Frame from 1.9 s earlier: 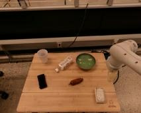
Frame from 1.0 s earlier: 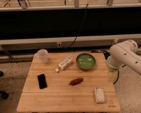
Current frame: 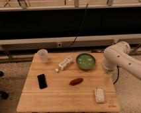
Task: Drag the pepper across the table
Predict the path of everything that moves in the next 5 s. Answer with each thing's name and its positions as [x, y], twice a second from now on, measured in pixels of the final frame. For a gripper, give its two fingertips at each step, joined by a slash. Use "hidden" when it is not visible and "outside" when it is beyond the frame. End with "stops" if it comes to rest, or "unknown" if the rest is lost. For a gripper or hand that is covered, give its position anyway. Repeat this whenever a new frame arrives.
robot's right gripper: [105, 82]/[100, 67] [97, 85]/[91, 70] [92, 86]/[85, 72] [88, 87]/[80, 73] [87, 86]/[78, 73] [86, 85]/[77, 73] [85, 85]/[76, 73] [85, 85]/[76, 74] [85, 85]/[75, 74] [85, 85]/[75, 75] [85, 85]/[74, 75]

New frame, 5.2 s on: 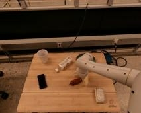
robot's right gripper: [85, 85]/[74, 76] [85, 84]/[74, 76] [85, 84]/[74, 76] [85, 84]/[74, 76] [85, 84]/[73, 77] [85, 84]/[73, 77] [85, 84]/[73, 77] [85, 83]/[73, 77] [85, 83]/[73, 77] [83, 83]/[74, 78] [80, 81]/[77, 80]

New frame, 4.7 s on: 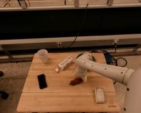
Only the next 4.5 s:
dark red pepper: [76, 82] [75, 83] [77, 82] [79, 81] [79, 80] [79, 79] [79, 78] [78, 78] [75, 78] [72, 78]
robot's right gripper: [82, 82]/[75, 79] [79, 80]/[78, 80] [81, 79]/[80, 79] [82, 77]/[81, 77] [83, 76]/[82, 76] [82, 76]/[82, 75] [82, 75]/[81, 74] [80, 74]/[79, 74] [78, 74]/[77, 74] [75, 74]/[75, 74]

